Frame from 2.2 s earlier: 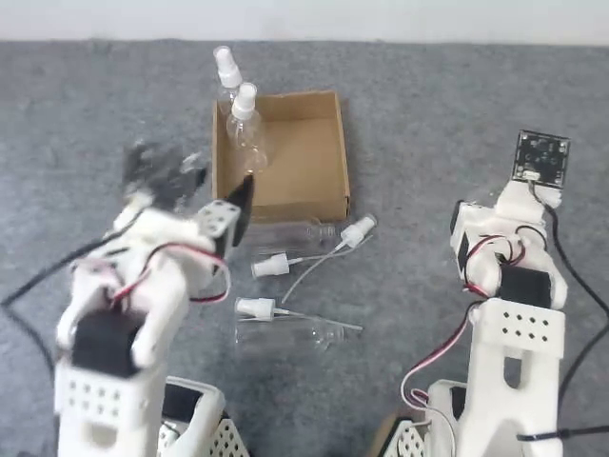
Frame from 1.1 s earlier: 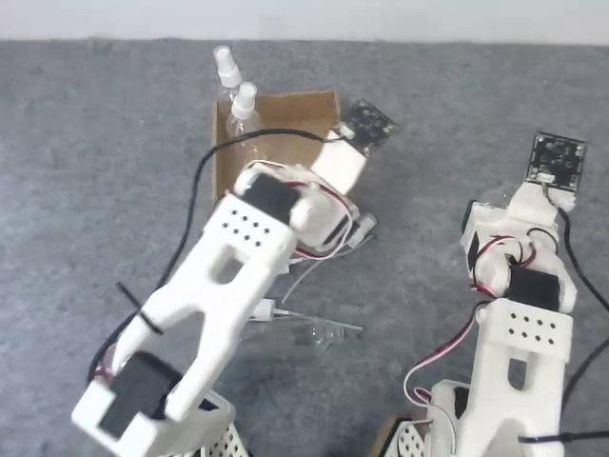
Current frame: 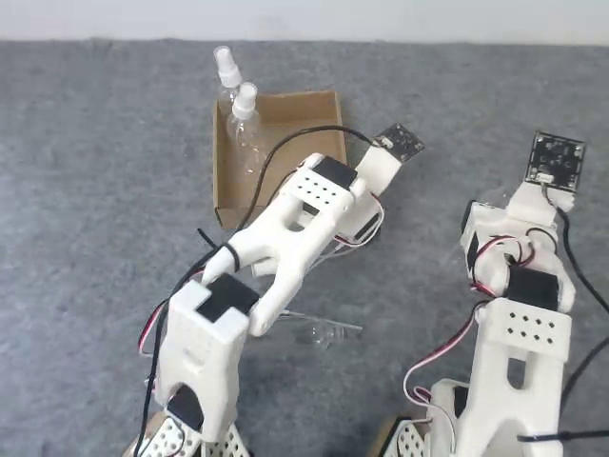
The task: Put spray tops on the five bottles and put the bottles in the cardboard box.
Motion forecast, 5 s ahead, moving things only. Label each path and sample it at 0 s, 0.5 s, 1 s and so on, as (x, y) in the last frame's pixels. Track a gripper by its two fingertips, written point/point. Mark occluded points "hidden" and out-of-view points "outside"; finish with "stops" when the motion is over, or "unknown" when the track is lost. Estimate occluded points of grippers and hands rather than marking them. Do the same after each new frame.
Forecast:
white spray top with tube: (340, 248) (339, 248) (338, 247) hidden hidden (304, 229) (294, 229) (285, 212) (277, 186) (236, 180) (201, 189)
clear plastic bottle: (493, 217) (493, 217) (493, 217) (493, 217) (492, 217) (492, 216) (487, 215) (466, 215) (442, 217) (417, 226) (375, 236)
left gripper: (344, 219)/(369, 239) (344, 227)/(364, 248) (343, 227)/(359, 243) (338, 225)/(354, 239) (327, 214)/(344, 227) (315, 204)/(333, 215) (294, 195)/(315, 204) (277, 182)/(302, 188) (265, 168)/(296, 170) (216, 162)/(251, 160) (177, 169)/(213, 164)
right gripper: (471, 203)/(519, 213) (471, 203)/(519, 213) (471, 203)/(519, 213) (471, 203)/(518, 213) (470, 202)/(518, 213) (469, 202)/(517, 212) (463, 201)/(512, 210) (440, 205)/(491, 208) (415, 212)/(466, 208) (388, 220)/(437, 208) (346, 235)/(389, 211)

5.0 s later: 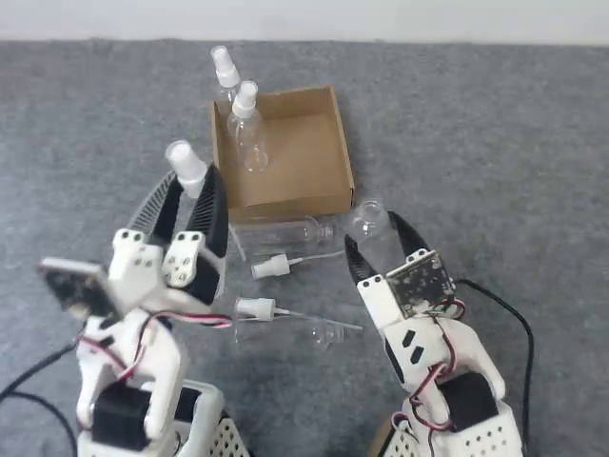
white spray top with tube: (201, 189) (184, 193) (186, 193) (188, 193) (208, 197) (230, 203) (240, 207) (256, 215) (275, 227) (281, 230) (287, 232)
clear plastic bottle: (375, 236) (344, 254) (321, 272) (298, 290) (295, 287) (294, 287) (294, 287) (299, 283) (307, 278) stops
left gripper: (177, 169)/(213, 164) (159, 180)/(197, 172) (161, 181)/(200, 173) (163, 182)/(203, 173) (183, 184)/(225, 180) (206, 188)/(247, 186) (219, 190)/(257, 190) (236, 197)/(273, 201) (257, 207)/(292, 215) (265, 209)/(298, 217) (271, 212)/(303, 219)
right gripper: (346, 235)/(389, 211) (315, 258)/(354, 227) (295, 279)/(328, 244) (275, 301)/(303, 261) (270, 296)/(299, 256) (269, 295)/(298, 255) (269, 295)/(298, 255) (274, 292)/(302, 252) (281, 288)/(310, 246) stops

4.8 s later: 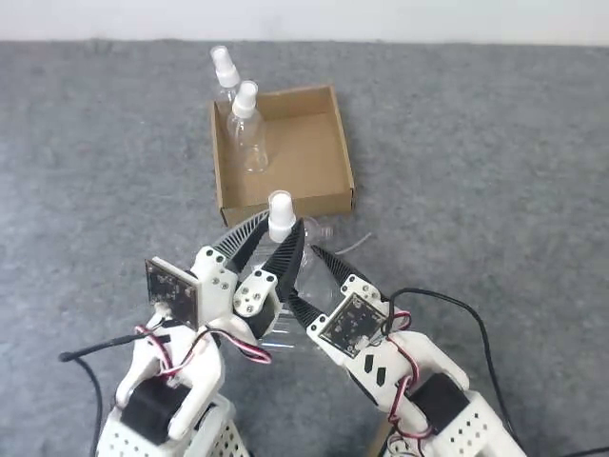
white spray top with tube: (285, 231) (288, 234) (296, 248) (294, 248) (296, 249) (297, 249) (303, 243) (314, 235) (321, 229) (335, 215) (346, 198)
clear plastic bottle: (309, 277) (309, 273) (308, 272) (308, 272) (308, 272) (307, 271) (312, 266) (320, 259) (326, 253) (338, 239) (348, 223)
left gripper: (269, 210)/(302, 218) (273, 213)/(305, 221) (279, 213)/(324, 229) (274, 216)/(320, 232) (260, 205)/(295, 214) (264, 206)/(292, 212) (264, 212)/(292, 219) (200, 198)/(231, 199) (144, 194)/(174, 189) (140, 207)/(168, 201) (138, 215)/(163, 208)
right gripper: (283, 288)/(311, 245) (282, 288)/(310, 240) (283, 288)/(313, 238) (283, 287)/(313, 237) (281, 280)/(312, 238) (281, 278)/(313, 238) (288, 274)/(320, 233) (297, 263)/(330, 227) (302, 255)/(338, 220) (313, 239)/(353, 206) (320, 221)/(365, 188)

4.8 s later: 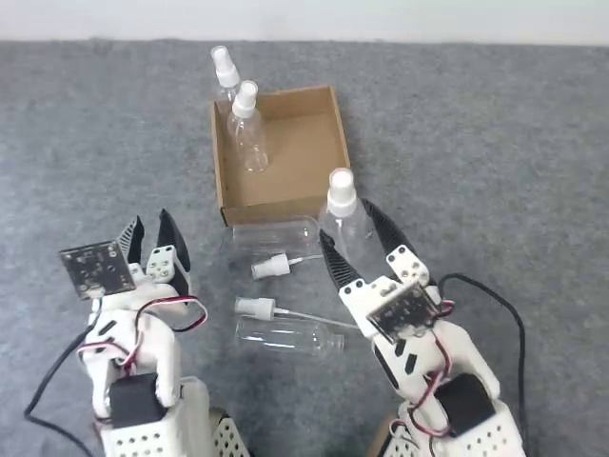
white spray top with tube: (344, 207) (350, 185) (309, 149) (272, 134) (246, 127) (239, 132) (231, 136) stops
clear plastic bottle: (345, 231) (351, 209) (312, 174) (278, 161) (255, 154) (248, 157) (241, 160) stops
left gripper: (138, 215)/(164, 208) (138, 215)/(162, 208) (138, 215)/(163, 208) (139, 217)/(164, 210) (138, 218)/(163, 210) (133, 219)/(157, 210) (128, 219)/(152, 210) stops
right gripper: (320, 229)/(363, 198) (321, 208)/(369, 173) (285, 176)/(329, 140) (252, 163)/(292, 127) (230, 156)/(266, 122) (224, 158)/(258, 127) (218, 160)/(249, 131) (221, 168)/(250, 139) stops

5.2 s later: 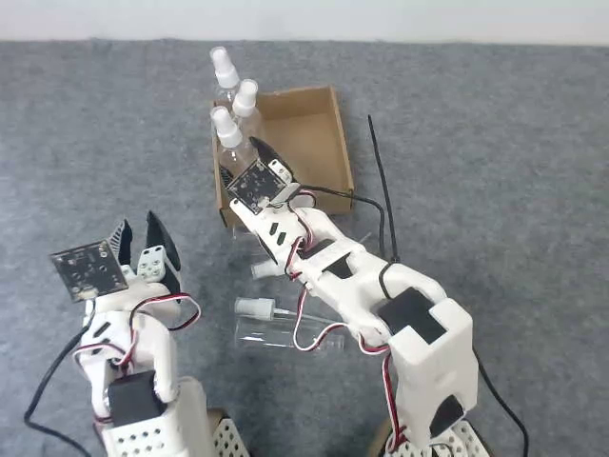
left gripper: (125, 219)/(149, 210) (125, 219)/(149, 210) (125, 219)/(149, 210) (124, 217)/(149, 208) (123, 215)/(148, 206) (114, 216)/(139, 206) (100, 218)/(124, 207) (88, 221)/(112, 208) (80, 222)/(103, 209) (73, 224)/(96, 209) (73, 224)/(97, 209)
right gripper: (220, 166)/(250, 136) (228, 179)/(262, 146) (236, 184)/(283, 151) (240, 181)/(289, 147) (245, 177)/(296, 142) (251, 196)/(299, 162) (258, 230)/(299, 199) (261, 270)/(295, 238) (260, 318)/(285, 280) (260, 357)/(277, 315) (265, 356)/(279, 316)

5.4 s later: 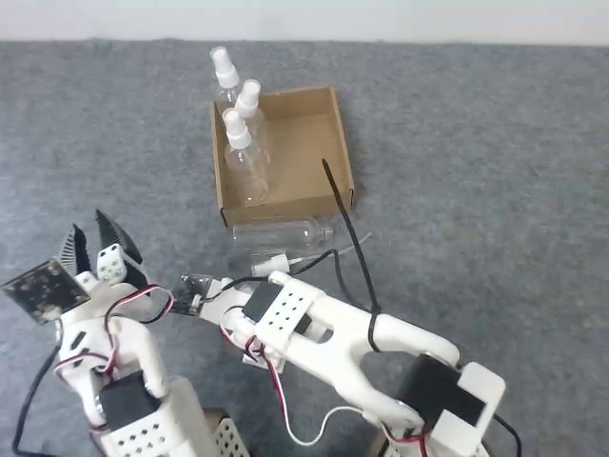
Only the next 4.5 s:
clear plastic bottle: hidden hidden hidden (328, 260) (368, 247) (416, 235) (432, 215) (427, 218) (449, 238) (451, 259)
right gripper: (269, 355)/(282, 318) (279, 321)/(300, 289) (288, 286)/(319, 259) (302, 252)/(340, 231) (341, 236)/(383, 220) (392, 220)/(435, 212) (422, 191)/(459, 213) (430, 189)/(458, 219) (442, 210)/(475, 234) (441, 226)/(486, 258)

